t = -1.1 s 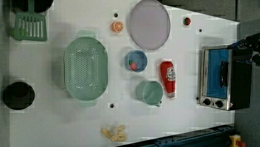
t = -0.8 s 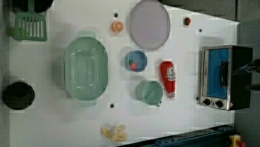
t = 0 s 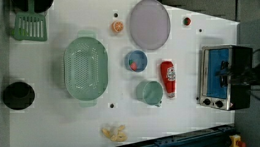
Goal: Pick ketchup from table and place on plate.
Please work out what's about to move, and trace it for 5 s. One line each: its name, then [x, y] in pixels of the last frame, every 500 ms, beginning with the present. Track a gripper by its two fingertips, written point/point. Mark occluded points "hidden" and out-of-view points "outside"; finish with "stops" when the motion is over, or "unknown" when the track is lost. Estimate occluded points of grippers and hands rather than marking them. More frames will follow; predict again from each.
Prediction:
red plush ketchup bottle: [168, 78] [168, 78] [168, 78] [168, 78] [167, 77] [173, 75] [191, 71] [210, 68] [211, 51] [195, 35] [172, 29]
black robot gripper: [216, 74]/[227, 81] [189, 82]/[197, 82] [178, 80]/[186, 81] [167, 81]/[174, 81] [161, 82]/[170, 81] [166, 77]/[174, 78] [184, 74]/[191, 75] [201, 71]/[209, 72] [203, 55]/[210, 56] [186, 38]/[194, 38] [164, 32]/[171, 31]

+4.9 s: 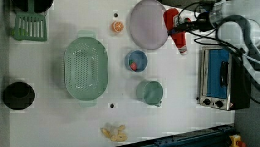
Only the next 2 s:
red plush ketchup bottle: [176, 30] [160, 26] [155, 26] stops
black robot gripper: [168, 32]/[175, 32] [153, 29]/[160, 28] [150, 27]/[159, 27] [169, 23]/[181, 28] [188, 23]/[200, 32]

